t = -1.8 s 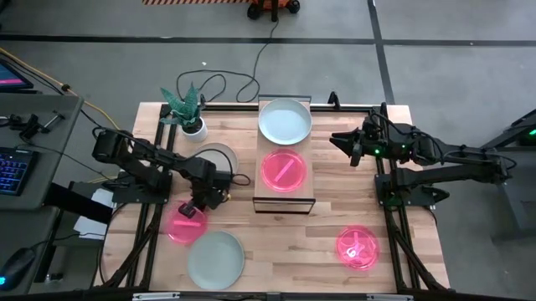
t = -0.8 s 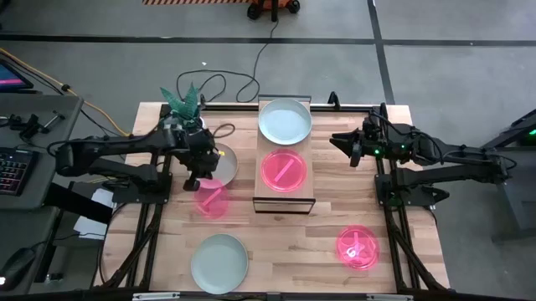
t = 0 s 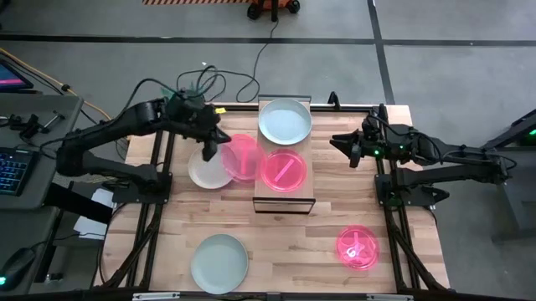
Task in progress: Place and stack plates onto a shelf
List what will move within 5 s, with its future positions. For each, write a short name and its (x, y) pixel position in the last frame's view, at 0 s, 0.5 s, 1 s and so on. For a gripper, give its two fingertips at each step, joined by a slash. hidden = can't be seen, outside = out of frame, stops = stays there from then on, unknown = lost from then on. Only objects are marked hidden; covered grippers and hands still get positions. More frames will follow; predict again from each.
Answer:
translucent pink plate: (243, 158) (257, 161) (270, 164) (284, 167) stops
white plate: (213, 166) (213, 166) (213, 166) (213, 166) (213, 166) (213, 166) (213, 166) (213, 166) (213, 166) (217, 167) (224, 171)
robot's left gripper: (231, 140)/(231, 140) (270, 143)/(270, 143) (274, 145)/(274, 145) (270, 148)/(270, 148) (270, 149)/(270, 149) (269, 147)/(271, 151) (264, 136)/(266, 141) (237, 159)/(237, 164) (223, 187)/(223, 193) (218, 184)/(219, 190) (223, 189)/(223, 189)

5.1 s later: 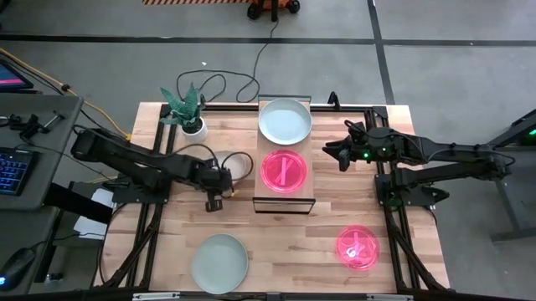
white plate: (225, 171) (241, 137) (271, 117) (285, 120) stops
translucent pink plate: (357, 247) (357, 247) (357, 247) (357, 247) (357, 247) (357, 247) (357, 247) (357, 247) (357, 247) (354, 249) (342, 253)
robot's left gripper: (223, 189)/(223, 189) (232, 163)/(232, 163) (274, 134)/(274, 134) (281, 143)/(281, 144) (286, 140)/(286, 145) (267, 130)/(268, 138) (239, 141)/(239, 148) stops
robot's right gripper: (323, 149)/(326, 145) (323, 144)/(325, 142) (323, 131)/(324, 127) (324, 129)/(325, 125) (323, 130)/(325, 126) (322, 134)/(323, 130) (350, 201)/(353, 198) (365, 230)/(369, 228) (366, 230)/(371, 227) (366, 235)/(369, 233) (359, 243)/(359, 243)

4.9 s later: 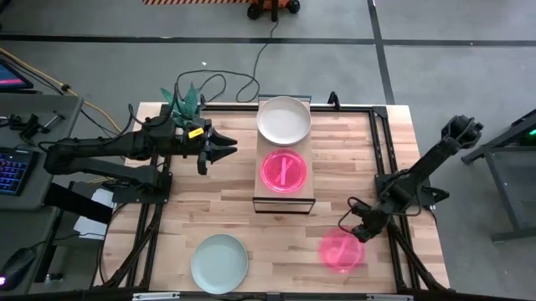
translucent pink plate: (343, 250) (337, 270) (319, 237) (301, 203) (284, 170) stops
robot's right gripper: (361, 240)/(361, 240) (352, 257)/(352, 257) (311, 183)/(311, 183) (308, 167)/(308, 167) (305, 170)/(305, 170) (304, 170)/(307, 170) (309, 160)/(312, 159) (304, 144)/(305, 140) stops

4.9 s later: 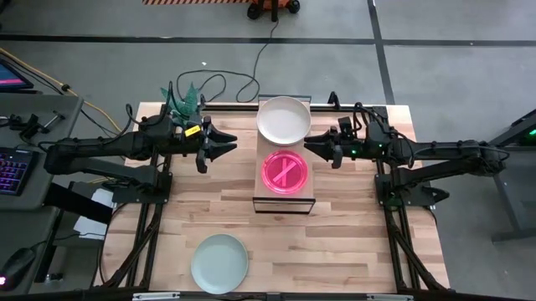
pale green plate: (219, 263) (219, 263) (219, 263) (219, 263) (219, 263) (222, 260) (235, 245) (255, 248) (253, 247) (243, 241) (233, 235)
robot's left gripper: (237, 138)/(237, 145) (236, 160)/(235, 167) (230, 183)/(228, 190) (230, 189)/(228, 196) (225, 225)/(223, 232) (222, 234)/(219, 240) (224, 234)/(221, 241) (222, 235)/(220, 241) (234, 234)/(233, 235) (242, 240)/(242, 240) (215, 227)/(215, 227)
robot's right gripper: (304, 144)/(305, 140) (304, 146)/(305, 141) (304, 146)/(305, 141) (304, 148)/(304, 143) (304, 149)/(305, 145) (304, 151)/(305, 147) (304, 153)/(305, 148) stops

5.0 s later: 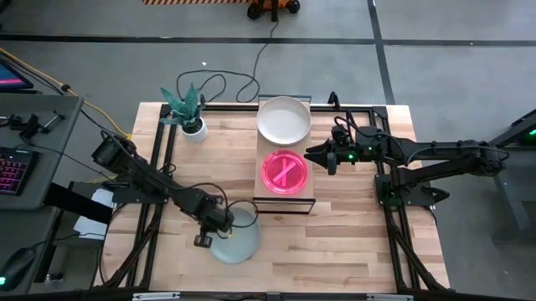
pale green plate: (233, 235) (222, 229) (221, 228) (221, 228) (221, 228) (221, 228) (227, 211) (233, 193) (268, 141) (284, 118) (284, 120)
robot's left gripper: (215, 227)/(215, 227) (203, 212)/(203, 212) (209, 204)/(210, 209) (211, 197)/(214, 203) (210, 198)/(214, 205) (212, 205)/(215, 211) (213, 209)/(213, 209) (214, 186)/(214, 187) (249, 126)/(249, 126) (263, 107)/(263, 107) (265, 105)/(266, 105)

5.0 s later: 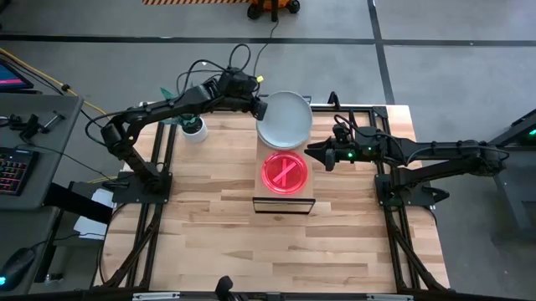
robot's left gripper: (265, 105)/(266, 105) (262, 99)/(267, 102) (255, 96)/(258, 101) (235, 135)/(235, 139) (220, 157)/(220, 157) (211, 161)/(211, 161) (210, 163)/(210, 163) (210, 163)/(210, 163) (210, 163)/(210, 163) (210, 163)/(210, 163) (210, 174)/(210, 174)
robot's right gripper: (305, 151)/(308, 147) (305, 151)/(308, 147) (304, 146)/(307, 142) (304, 144)/(306, 140) (304, 145)/(306, 141) (304, 153)/(305, 147) (317, 174)/(317, 174) (332, 179)/(332, 179) (331, 182)/(331, 182) stops

